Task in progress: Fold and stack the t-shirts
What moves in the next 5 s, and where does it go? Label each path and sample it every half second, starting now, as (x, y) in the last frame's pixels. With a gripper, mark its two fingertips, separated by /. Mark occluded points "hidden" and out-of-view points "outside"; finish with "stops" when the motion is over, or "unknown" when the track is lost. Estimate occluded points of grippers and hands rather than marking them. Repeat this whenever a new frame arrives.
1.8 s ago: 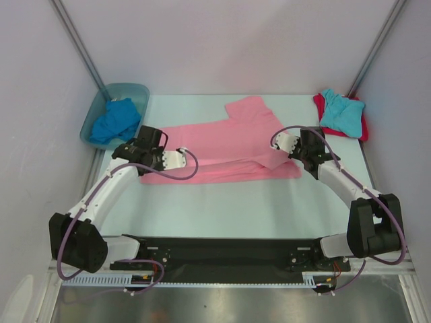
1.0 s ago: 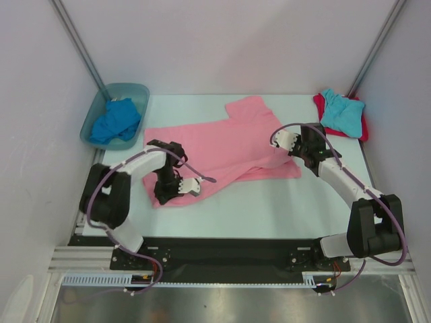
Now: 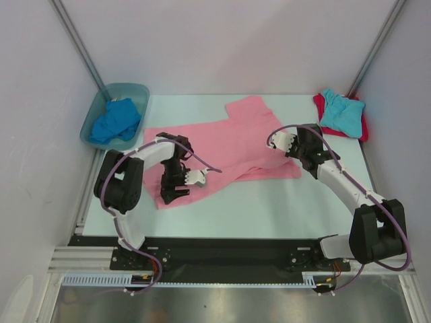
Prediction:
robot's left gripper: (169, 190)/(168, 204) (163, 187)/(164, 193) (150, 173)/(163, 192) (148, 158)/(165, 174) (154, 191)/(161, 209) (168, 181)/(173, 202) (169, 206)/(164, 229) (169, 217)/(165, 233) (170, 210)/(167, 224) (166, 217)/(165, 223) (165, 218)/(164, 221)
robot's right gripper: (305, 146)/(305, 146) (304, 146)/(304, 146) (303, 146)/(303, 146) (299, 143)/(299, 143) (297, 145)/(297, 145) (296, 144)/(296, 144) stops

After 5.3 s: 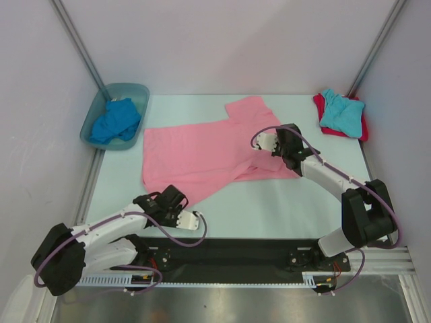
pink t-shirt: (220, 153) (223, 151) (226, 148) (227, 146) (227, 145) (227, 144) (227, 143) (228, 141) (227, 146) (227, 150) (226, 152)
robot's left gripper: (165, 216)/(165, 216) (164, 198)/(164, 198) (142, 165)/(142, 165) (138, 152)/(138, 152) (134, 149)/(134, 149) (129, 148)/(129, 148) (130, 154)/(130, 154) (130, 151)/(130, 151) (130, 149)/(130, 149) (139, 160)/(139, 160) (141, 169)/(141, 169)
robot's right gripper: (294, 143)/(294, 143) (297, 143)/(297, 143) (304, 148)/(304, 148) (313, 142)/(313, 142) (311, 136)/(311, 136) (312, 145)/(312, 145) (319, 150)/(319, 150) (325, 139)/(325, 139) (320, 146)/(320, 146) (304, 164)/(304, 164) (301, 173)/(301, 173)

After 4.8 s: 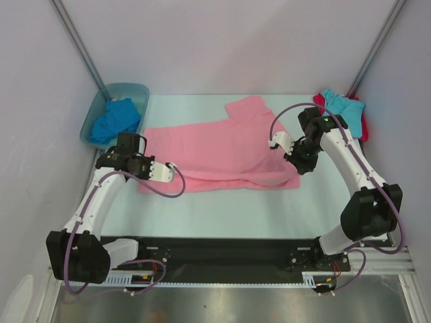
robot's right gripper: (300, 173)/(300, 173) (300, 174)/(300, 174) (301, 184)/(301, 184) (307, 190)/(307, 190) (316, 192)/(316, 192) (319, 188)/(319, 188) (312, 165)/(312, 165) (304, 159)/(304, 159) (303, 155)/(303, 155) (302, 153)/(302, 153) (301, 150)/(301, 150)

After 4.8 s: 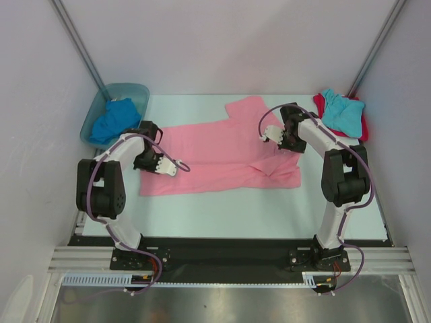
robot's left gripper: (143, 170)/(143, 170) (143, 171)/(143, 171) (143, 171)/(143, 171) (143, 172)/(143, 172) (142, 166)/(139, 173) (141, 151)/(139, 159) (162, 154)/(162, 154) (165, 177)/(165, 177) (161, 181)/(161, 181) (160, 185)/(160, 185) (152, 186)/(152, 186)
robot's right gripper: (301, 151)/(301, 151) (300, 151)/(300, 151) (304, 151)/(304, 151) (304, 151)/(304, 151) (301, 159)/(306, 143) (299, 161)/(305, 144) (296, 161)/(302, 145) (299, 159)/(305, 144) (300, 158)/(306, 143) (304, 156)/(310, 141) (300, 164)/(303, 155)

